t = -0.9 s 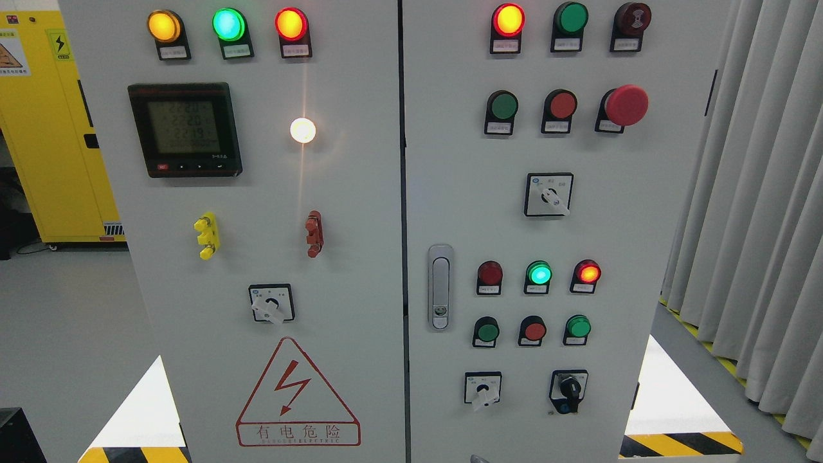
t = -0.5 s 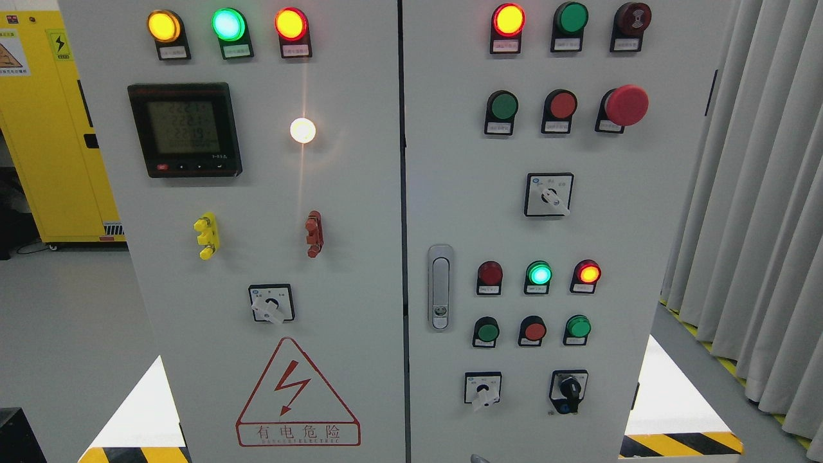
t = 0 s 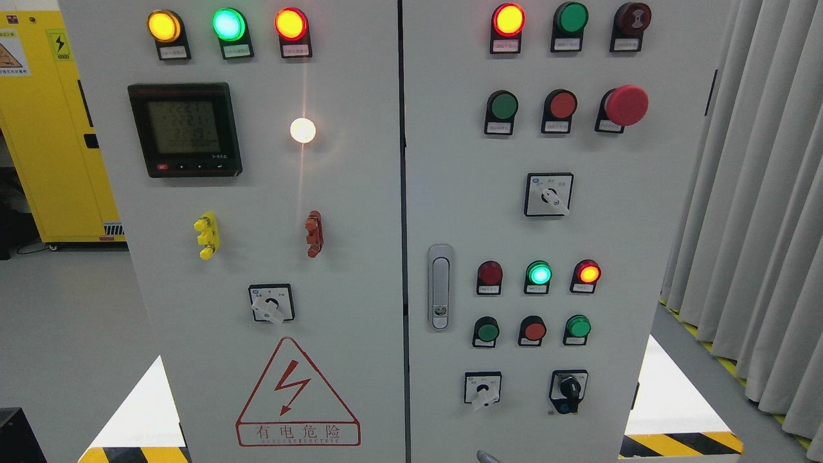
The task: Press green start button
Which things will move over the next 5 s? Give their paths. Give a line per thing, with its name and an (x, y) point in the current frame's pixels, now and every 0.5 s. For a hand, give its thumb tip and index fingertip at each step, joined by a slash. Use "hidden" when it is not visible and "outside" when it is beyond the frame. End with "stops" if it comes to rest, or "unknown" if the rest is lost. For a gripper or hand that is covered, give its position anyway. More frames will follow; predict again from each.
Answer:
robot hand: (484, 462)/(478, 453) (494, 462)/(494, 438) (496, 462)/(496, 399) (495, 431)/(495, 358) (491, 406)/(485, 340) (489, 403)/(481, 338) (491, 397)/(483, 336) (493, 391)/(484, 334) (495, 389)/(487, 333) (497, 389)/(490, 334) (499, 403)/(496, 344)

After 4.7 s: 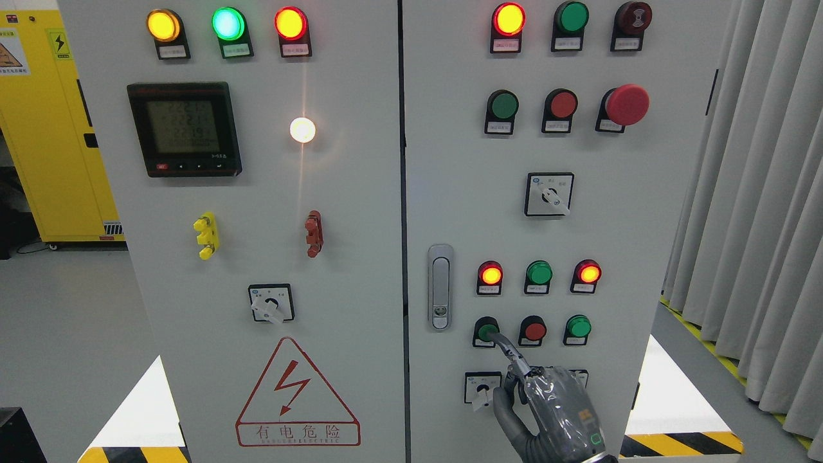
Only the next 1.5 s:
robot hand: (498, 390)/(491, 334) (499, 412)/(498, 350) (502, 429)/(506, 358) (505, 437)/(513, 358)

